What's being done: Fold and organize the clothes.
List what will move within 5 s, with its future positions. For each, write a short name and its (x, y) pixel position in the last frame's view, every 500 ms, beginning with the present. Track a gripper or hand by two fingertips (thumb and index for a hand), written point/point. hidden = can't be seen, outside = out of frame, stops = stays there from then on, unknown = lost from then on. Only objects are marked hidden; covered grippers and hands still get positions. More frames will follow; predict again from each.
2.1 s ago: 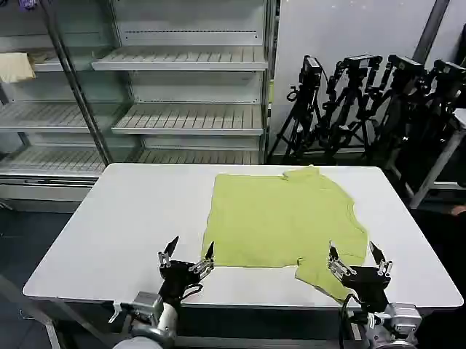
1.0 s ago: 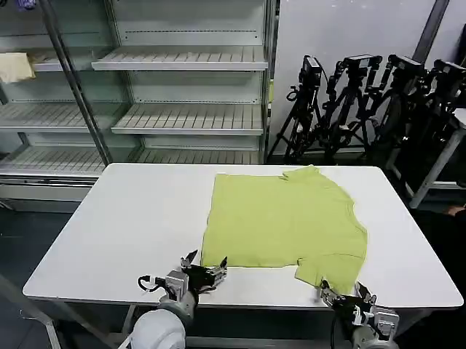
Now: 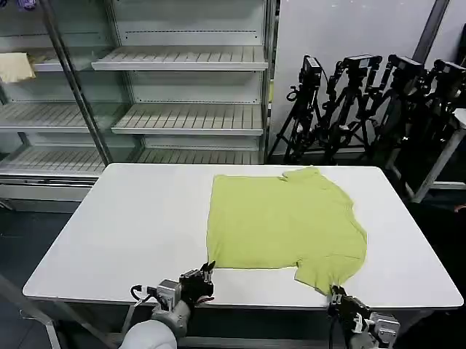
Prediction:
lime green T-shirt: (287, 227) (283, 230) (279, 224) (279, 217) (278, 215) (278, 215) (278, 215) (278, 215) (278, 216) (277, 219) (273, 227)
human hand: (459, 207)/(455, 210) (459, 207)/(456, 210) (455, 209)/(449, 212) (451, 210)/(445, 213) (451, 210)/(444, 214) (451, 210)/(445, 213) (451, 209)/(446, 213) (451, 209)/(446, 213) outside outside outside
robot's left gripper: (212, 260)/(213, 260) (205, 259)/(206, 259) (198, 244)/(199, 244) (202, 228)/(203, 228) (205, 220)/(206, 220) (196, 221)/(220, 223) (191, 226)/(216, 229) (205, 230)/(205, 230) (204, 232)/(205, 232) (204, 236)/(204, 236) (197, 242)/(198, 242)
robot's right gripper: (334, 278)/(334, 278) (341, 258)/(341, 258) (342, 242)/(342, 242) (339, 224)/(339, 224) (333, 212)/(333, 212) (311, 218)/(336, 217) (318, 225)/(344, 222) (339, 238)/(366, 238) (353, 243)/(353, 243) (352, 246)/(352, 246) (350, 252)/(350, 252)

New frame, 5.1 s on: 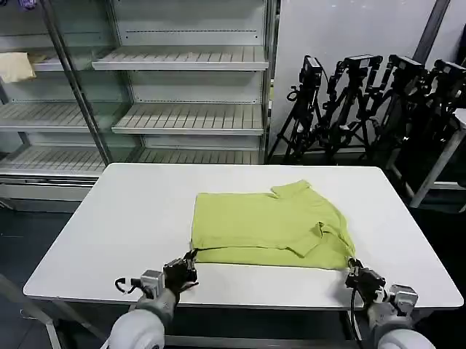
lime green T-shirt: (272, 229) (264, 244) (261, 247) (261, 247) (261, 247) (261, 247) (261, 247) (261, 247) (261, 247) (261, 246) (260, 241)
human hand: outside outside (456, 207)/(454, 215) (452, 212)/(449, 220) (448, 222)/(444, 228) (447, 226)/(444, 231) (447, 220)/(444, 225) (450, 214)/(447, 219) (452, 211)/(449, 217) (451, 213)/(446, 218) (449, 219)/(445, 224)
robot's left gripper: (195, 246)/(196, 246) (182, 265)/(183, 266) (155, 261)/(182, 264) (153, 238)/(180, 239) (158, 213)/(183, 214) (171, 200)/(195, 202) (180, 201)/(203, 204) (192, 204)/(196, 205) (193, 206)/(194, 207) (193, 204)/(194, 204) (189, 197)/(190, 197)
robot's right gripper: (349, 255)/(349, 255) (331, 270)/(359, 271) (336, 257)/(367, 256) (326, 223)/(354, 221) (312, 199)/(337, 199) (301, 190)/(324, 190) (291, 189)/(313, 190) (296, 193)/(297, 193) (294, 196)/(294, 196) (295, 186)/(295, 186) (302, 173)/(302, 173)

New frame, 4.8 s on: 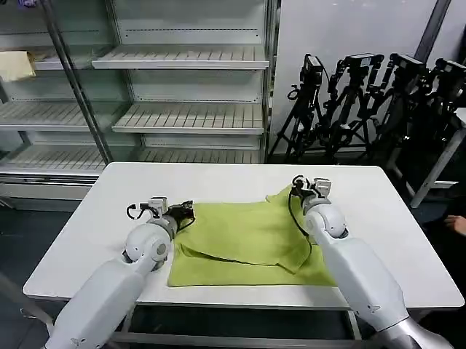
lime green T-shirt: (261, 242) (260, 240) (260, 249) (261, 254) (262, 254) (262, 254) (263, 254) (259, 253) (245, 252) (208, 245) (217, 243)
human hand: (449, 217)/(445, 221) (448, 222)/(444, 227) (448, 223)/(444, 228) (448, 222)/(444, 227) (449, 224)/(446, 229) (450, 232)/(447, 237) (450, 232)/(446, 237) (450, 224)/(446, 229) (453, 215)/(450, 220) (454, 213)/(450, 219) (451, 220)/(448, 225)
robot's left gripper: (191, 199)/(192, 199) (185, 197)/(186, 197) (183, 209)/(184, 209) (179, 231)/(204, 237) (176, 239)/(202, 244) (176, 247)/(202, 248) (189, 252)/(190, 251) (189, 251)/(190, 251) (176, 243)/(177, 242) (137, 224)/(137, 223) (154, 206)/(154, 206)
robot's right gripper: (299, 177)/(299, 177) (307, 177)/(307, 177) (319, 198)/(319, 198) (312, 224)/(337, 223) (319, 236)/(346, 236) (332, 247)/(361, 249) (339, 252)/(369, 255) (343, 253)/(374, 257) (346, 251)/(377, 256) (349, 251)/(381, 256) (353, 253)/(386, 259)

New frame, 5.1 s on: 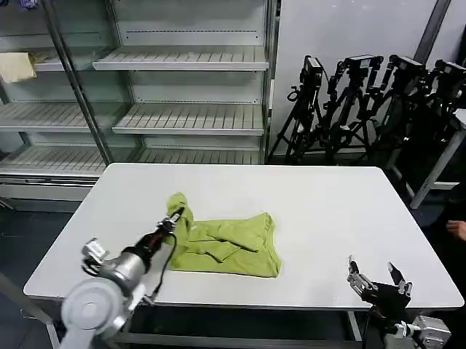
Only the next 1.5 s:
lime green T-shirt: (221, 242) (233, 244) (239, 245) (241, 246)
human hand: (451, 222)/(447, 227) (453, 237)/(450, 243) (453, 241)/(450, 247) (450, 230)/(446, 236)
robot's left gripper: (170, 207)/(171, 207) (222, 216)/(223, 216) (242, 232)/(260, 222) (244, 225)/(262, 216)

